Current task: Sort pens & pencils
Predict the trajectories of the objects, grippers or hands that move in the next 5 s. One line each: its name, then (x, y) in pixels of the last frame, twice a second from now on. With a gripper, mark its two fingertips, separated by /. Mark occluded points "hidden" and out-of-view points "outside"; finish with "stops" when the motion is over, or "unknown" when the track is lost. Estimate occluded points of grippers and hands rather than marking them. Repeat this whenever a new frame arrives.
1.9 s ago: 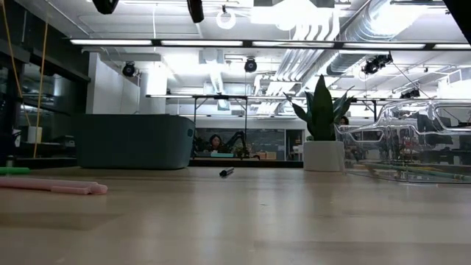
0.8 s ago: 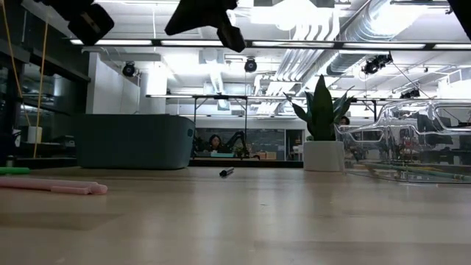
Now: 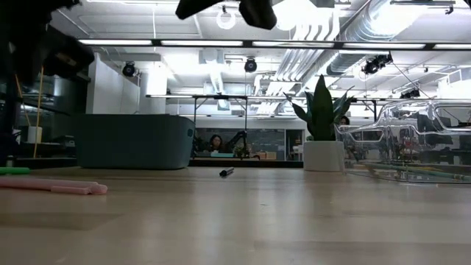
pink pen: (47, 185) (47, 185) (47, 185) (47, 185) (47, 185) (48, 185) (48, 185) (46, 185) (43, 185) (40, 185) (37, 185)
robot's left gripper: (28, 85)/(8, 78) (37, 121)/(17, 117) (29, 161)/(7, 160) (28, 176)/(7, 177) (26, 181)/(6, 182) (19, 190)/outside (13, 183)/(11, 184) (12, 184)/(7, 184) (10, 187)/outside (2, 187)/outside outside
robot's right gripper: (180, 17)/(180, 17) outside outside outside outside outside stops

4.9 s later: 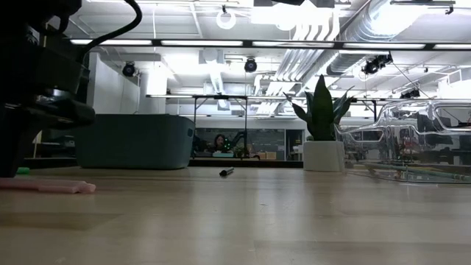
pink pen: (37, 185) (37, 185) (37, 185) (33, 185) (32, 183) (72, 165) (123, 130) (144, 99) (149, 91) (152, 100) (153, 108)
robot's left gripper: outside outside outside outside outside (43, 163)/(38, 163) (103, 130)/(100, 130) (123, 99)/(121, 99) (131, 91)/(131, 91) (131, 101)/(131, 102) (136, 109)/(136, 109)

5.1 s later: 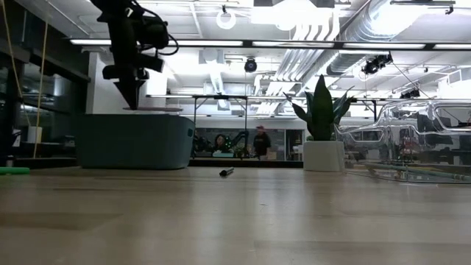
robot's left gripper: (135, 109)/(134, 110) (133, 107)/(129, 107) (112, 57)/(104, 53) (68, 19)/(50, 11) outside outside outside outside outside outside outside

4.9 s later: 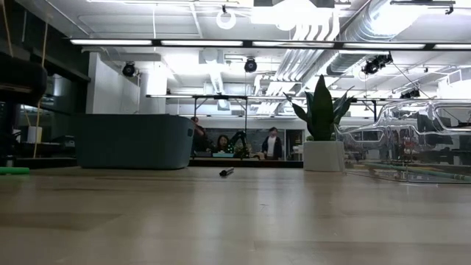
red pen: hidden hidden hidden hidden hidden (91, 66) (126, 83) (142, 81) hidden hidden hidden
robot's left gripper: outside outside outside outside outside (75, 79)/(69, 79) (111, 90)/(108, 91) (128, 84)/(127, 84) (126, 95)/(125, 95) (128, 103)/(127, 104) (122, 103)/(121, 103)

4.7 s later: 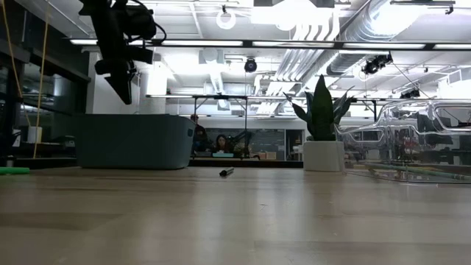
robot's left gripper: (129, 103)/(128, 104) (118, 91)/(116, 91) (86, 68)/(84, 66) (58, 60)/(55, 56) (50, 49)/(46, 45) (10, 54)/(2, 50) outside outside outside outside outside

